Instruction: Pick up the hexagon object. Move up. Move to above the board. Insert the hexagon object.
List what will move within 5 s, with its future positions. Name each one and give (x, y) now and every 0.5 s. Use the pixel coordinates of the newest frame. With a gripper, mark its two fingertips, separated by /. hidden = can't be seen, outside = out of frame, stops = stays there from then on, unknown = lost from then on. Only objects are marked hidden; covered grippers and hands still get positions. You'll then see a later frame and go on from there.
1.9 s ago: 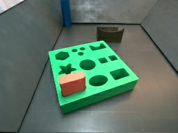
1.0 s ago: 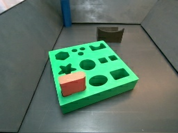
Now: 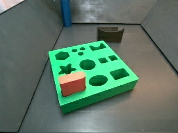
blue hexagonal peg: (66, 13) (66, 13) (65, 13) (65, 13) (65, 11) (64, 7) (62, 4) hidden hidden hidden hidden
gripper: (70, 0)/(56, 1) (70, 5)/(56, 7) (66, 5)/(61, 6) (66, 5)/(60, 6) (66, 1)/(60, 2) outside outside outside stops

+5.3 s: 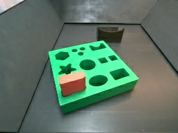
blue hexagonal peg: hidden hidden hidden hidden hidden hidden hidden (65, 1) (69, 3) (76, 8) (70, 13)

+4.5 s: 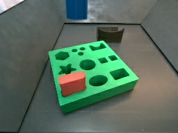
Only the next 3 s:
blue hexagonal peg: (76, 8) (70, 13) (61, 19) (56, 26) (58, 31) (59, 35) (60, 39)
gripper: outside outside outside (61, 10)/(47, 10) (65, 21)/(52, 23) (62, 23)/(49, 24) (64, 27)/(51, 28)

